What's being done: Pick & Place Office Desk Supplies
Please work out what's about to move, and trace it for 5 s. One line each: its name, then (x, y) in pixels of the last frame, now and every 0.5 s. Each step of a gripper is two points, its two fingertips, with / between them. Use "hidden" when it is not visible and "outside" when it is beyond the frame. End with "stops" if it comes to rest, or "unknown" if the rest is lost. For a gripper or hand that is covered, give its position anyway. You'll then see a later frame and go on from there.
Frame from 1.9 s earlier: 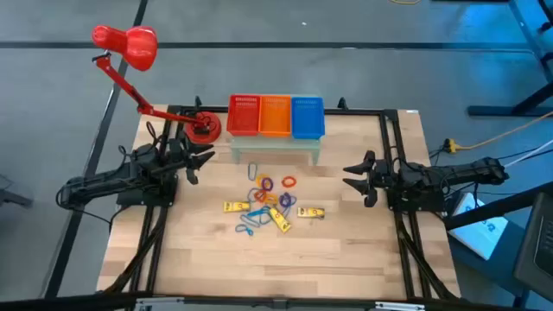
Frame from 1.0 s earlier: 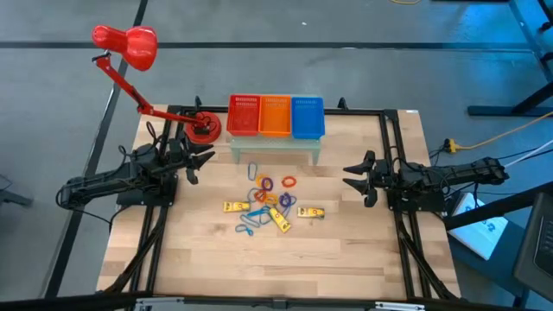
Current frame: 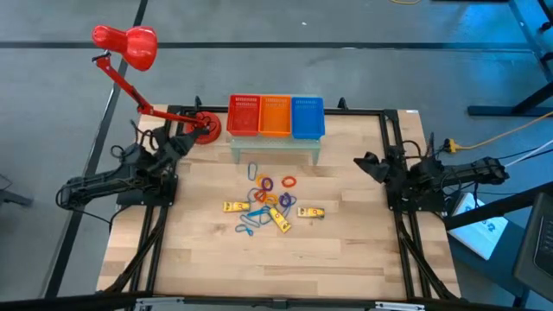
robot's left gripper: (203, 130)/(202, 131) (199, 135)/(195, 137) (181, 116)/(178, 122) (188, 112)/(189, 122) (191, 135)/(191, 145) stops
robot's right gripper: (359, 165)/(353, 160) (360, 151)/(356, 148) (351, 168)/(344, 162) (341, 231)/(341, 219) (320, 240)/(320, 225) (311, 227)/(312, 208) (308, 221)/(310, 203) (308, 219)/(310, 202) (308, 221)/(309, 209) (305, 221)/(306, 214) (285, 223)/(288, 216)

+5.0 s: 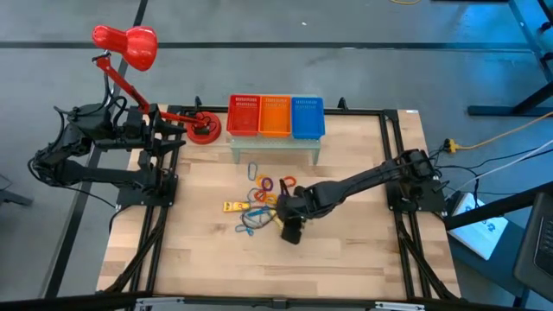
yellow glue tube: hidden hidden (309, 133) (313, 114) (307, 115) (301, 120) stops
robot's left gripper: (191, 132)/(191, 142) (197, 133)/(196, 143) (208, 136)/(207, 146) (208, 135)/(207, 145) (207, 134)/(207, 144) (207, 133)/(207, 143) (207, 134)/(206, 145) (198, 133)/(196, 144) (195, 131)/(192, 142) stops
robot's right gripper: (285, 223)/(288, 216) (282, 166)/(289, 162) (301, 122)/(308, 121) (307, 106)/(314, 107) (300, 109)/(307, 110) (297, 110)/(306, 111) (285, 97)/(297, 98) (272, 189)/(283, 180) (271, 213)/(285, 202) (272, 221)/(286, 210) (274, 224)/(289, 214)

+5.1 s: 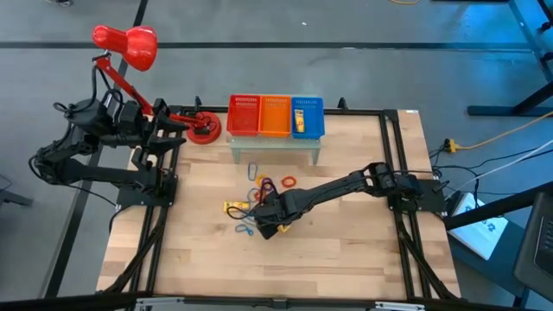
yellow glue tube: (279, 219) (279, 219) (279, 221) (279, 217) (283, 184) (301, 128) (303, 109) (287, 157) (279, 208) (277, 222) (276, 227)
robot's right gripper: (274, 224)/(288, 214) (276, 225)/(288, 216) (279, 222)/(287, 216) (272, 227)/(280, 222) (272, 188)/(281, 185) (295, 126)/(304, 125) (298, 112)/(307, 111) (277, 156)/(286, 153) (273, 217)/(282, 212) (274, 226)/(286, 220) (269, 232)/(285, 224)

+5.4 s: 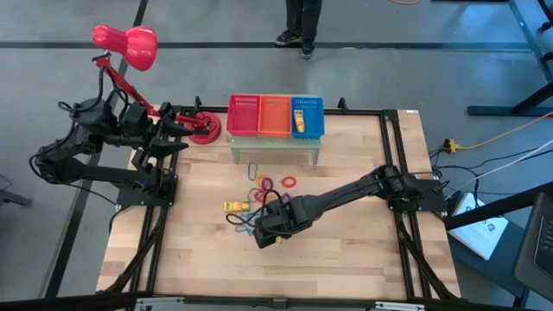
yellow glue tube: (276, 231) (276, 232) hidden hidden hidden (282, 200) (292, 169) (305, 130) (310, 115) (310, 116) (311, 120)
robot's left gripper: (198, 135)/(194, 145) (203, 136)/(199, 146) (201, 134)/(196, 145) (201, 134)/(196, 145) (201, 136)/(195, 147) (200, 137)/(195, 148) (204, 140)/(199, 150) (206, 145)/(200, 156) stops
robot's right gripper: (271, 237)/(286, 231) (272, 235)/(287, 230) (276, 236)/(289, 232) (277, 235)/(282, 233) (279, 235)/(280, 234) (280, 217)/(280, 217) (299, 157)/(299, 157) (310, 123)/(310, 123) (313, 116)/(313, 116) (312, 118)/(312, 118) (307, 114)/(311, 114)

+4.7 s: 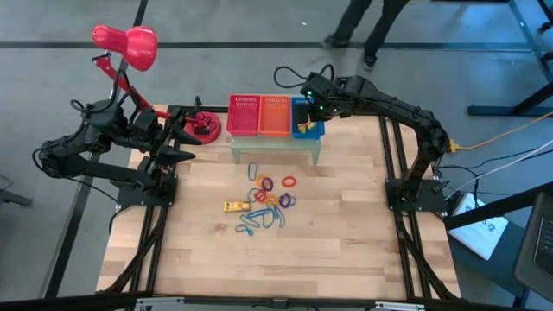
yellow glue tube: (237, 206) (237, 206) (237, 206) (237, 206) (237, 206) (237, 206) (237, 206) (237, 206) (237, 206) (241, 201) (247, 197)
robot's left gripper: (206, 145)/(201, 157) (208, 150)/(203, 160) (206, 196)/(202, 205) (216, 218)/(213, 233) (236, 205)/(233, 221) (236, 197)/(234, 212) (237, 201)/(236, 216) (238, 204)/(237, 219) (239, 205)/(239, 215) (244, 199)/(244, 206) (249, 197)/(247, 202)
robot's right gripper: (312, 117)/(313, 117) (298, 108)/(302, 108) (281, 127)/(284, 126) (288, 138)/(296, 134) (287, 151)/(295, 144) (288, 155)/(296, 148) (288, 154)/(297, 147) (288, 152)/(297, 146) (288, 152)/(297, 146) (288, 153)/(296, 146) (288, 178)/(292, 163)

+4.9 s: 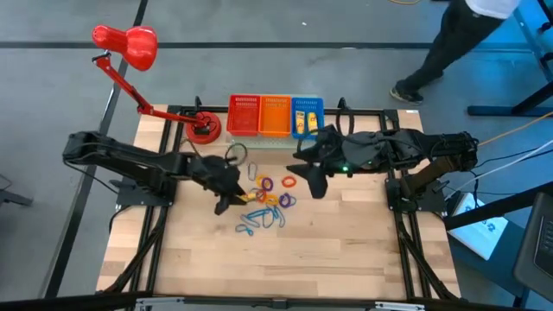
yellow glue tube: (246, 198) (250, 192) (254, 188) (256, 191) (256, 191) (260, 187) (270, 177) (297, 138) (310, 116) hidden hidden
robot's left gripper: (248, 198)/(247, 204) (252, 189)/(247, 193) (260, 189)/(255, 193) (262, 191)/(256, 196) (262, 191)/(256, 195) (262, 185)/(255, 191) (240, 170)/(233, 178) (218, 199)/(215, 210) (217, 196)/(217, 209) (221, 191)/(222, 203) (223, 187)/(224, 199)
robot's right gripper: (287, 169)/(293, 157) (283, 190)/(282, 172) (272, 194)/(270, 175) (266, 200)/(263, 182) (265, 194)/(263, 184) (265, 194)/(265, 191) (275, 188)/(275, 184) (298, 134)/(300, 132) (314, 106)/(316, 104) (311, 109)/(313, 106) (306, 113)/(308, 110)

